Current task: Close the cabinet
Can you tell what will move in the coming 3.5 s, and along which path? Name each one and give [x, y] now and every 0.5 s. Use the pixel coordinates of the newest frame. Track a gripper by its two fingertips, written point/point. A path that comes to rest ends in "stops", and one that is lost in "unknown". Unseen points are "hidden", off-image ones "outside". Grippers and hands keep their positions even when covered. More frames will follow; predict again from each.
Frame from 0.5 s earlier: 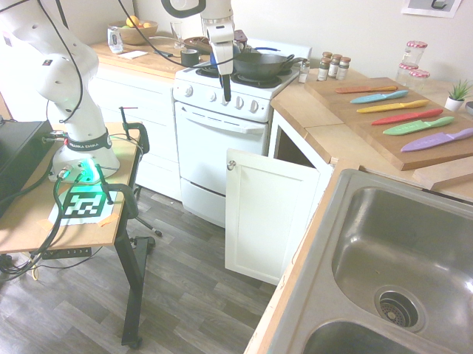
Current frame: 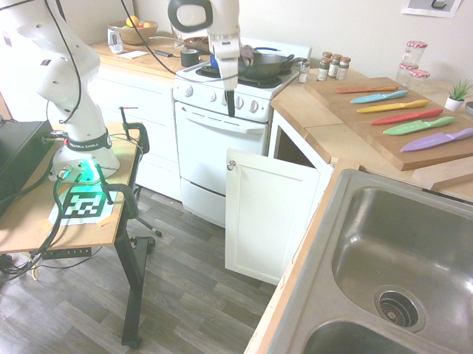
gripper: [232, 115]/[230, 104] [244, 151]/[243, 139] [250, 181]/[249, 167] [255, 181]/[252, 168] [256, 178]/[253, 167] [255, 176]/[253, 172] [253, 169]/[253, 169] [253, 163]/[253, 163]

